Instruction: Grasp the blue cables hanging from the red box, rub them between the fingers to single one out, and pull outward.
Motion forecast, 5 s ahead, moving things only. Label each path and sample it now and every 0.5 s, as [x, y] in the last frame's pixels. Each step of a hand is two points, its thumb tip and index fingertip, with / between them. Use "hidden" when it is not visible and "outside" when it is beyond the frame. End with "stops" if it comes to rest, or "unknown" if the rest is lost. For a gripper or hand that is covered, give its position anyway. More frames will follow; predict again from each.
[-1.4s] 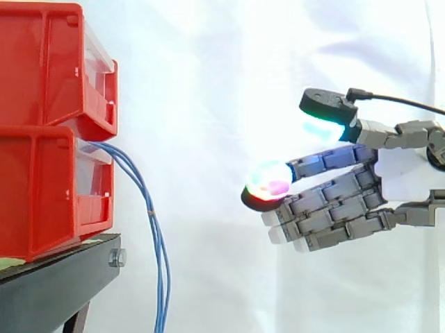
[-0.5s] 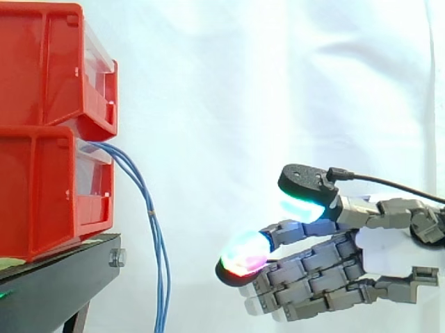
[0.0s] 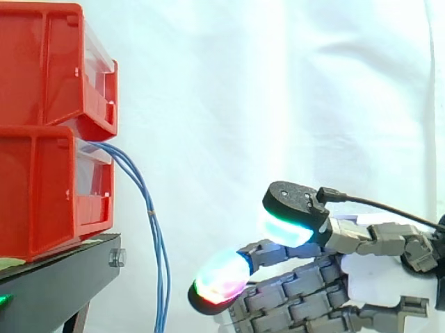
blue cable bundle: [150, 214] [151, 213] [151, 213] [153, 212] [156, 212] [160, 213] [163, 213] [168, 211] [174, 209] [180, 207] [195, 196]
five-fingered robot hand: [266, 223]/[204, 282] [239, 214]/[166, 280] [213, 205]/[127, 277] [193, 196]/[104, 275] [185, 187]/[102, 271] [187, 207]/[114, 290] [191, 233]/[131, 314] [185, 216]/[138, 286] [179, 199]/[145, 259] [173, 182]/[152, 232] [184, 166]/[167, 206]

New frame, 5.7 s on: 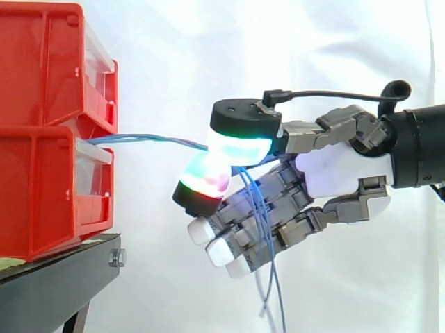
blue cable bundle: [220, 180] [228, 179] [229, 179] [228, 180] [237, 179] [236, 178] [232, 178] [237, 180] [242, 180] stops
five-fingered robot hand: [218, 148]/[205, 171] [220, 136]/[211, 174] [224, 144]/[218, 175] [240, 152]/[228, 174] [257, 151]/[237, 179] [260, 150]/[237, 168] [259, 150]/[235, 153] [253, 124]/[241, 153] [247, 124]/[242, 153] [249, 124]/[245, 151] [255, 130]/[251, 155]

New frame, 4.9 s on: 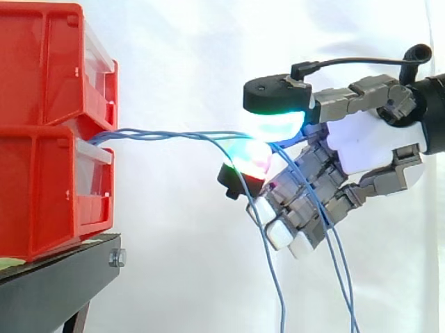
blue cable bundle: [241, 182] [235, 186] [234, 185] [244, 179] [243, 180] [242, 184] [237, 185] [240, 187] [243, 187] [246, 186] [251, 187]
five-fingered robot hand: [252, 128]/[250, 153] [268, 135]/[254, 161] [274, 144]/[257, 162] [258, 125]/[255, 158] [257, 122]/[256, 159] [267, 134]/[257, 162] [273, 143]/[257, 164] [277, 148]/[262, 169] [284, 142]/[274, 168] [291, 135]/[286, 166] [292, 127]/[294, 165]

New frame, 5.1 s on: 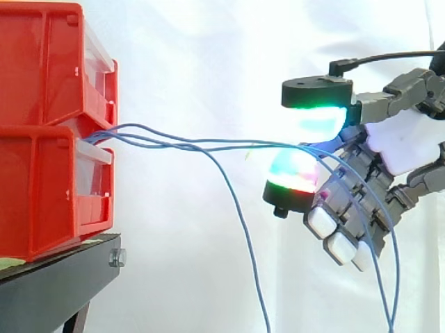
blue cable bundle: [252, 187] [247, 179] [246, 171] [246, 166] [245, 172] [241, 177] [252, 174] [250, 175] [253, 181] [256, 188] [258, 195]
five-fingered robot hand: [291, 125]/[294, 165] [296, 112]/[290, 143] [292, 101]/[287, 130] [290, 103]/[288, 132] [292, 107]/[289, 135] [301, 105]/[291, 133] [287, 92]/[296, 128] [294, 103]/[291, 135] [295, 111]/[295, 143] [302, 138]/[303, 170] [308, 163]/[310, 194]

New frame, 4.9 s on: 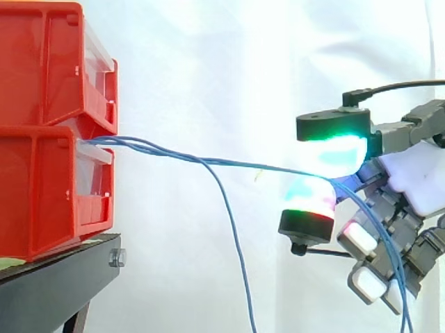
blue cable bundle: [259, 194] [253, 199] [243, 191] [238, 188] [228, 196] [234, 194] [203, 202] [212, 207] [213, 205] [211, 204] [211, 209]
five-fingered robot hand: [307, 159]/[310, 191] [308, 179]/[308, 205] [303, 174]/[297, 192] [315, 184]/[297, 189] [313, 182]/[298, 187] [313, 180]/[299, 187] [300, 157]/[306, 197] [307, 165]/[307, 198] [312, 170]/[310, 195] [314, 166]/[312, 190] [326, 188]/[324, 214]

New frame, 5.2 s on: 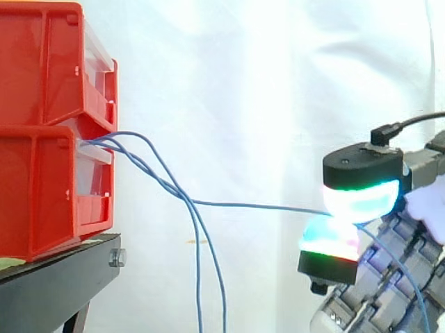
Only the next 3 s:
blue cable bundle: [211, 213] [203, 215] [188, 214] stops
five-fingered robot hand: [334, 205]/[332, 232] [330, 216]/[327, 243] [302, 180]/[289, 207] [301, 175]/[287, 201] [299, 169]/[285, 194] stops

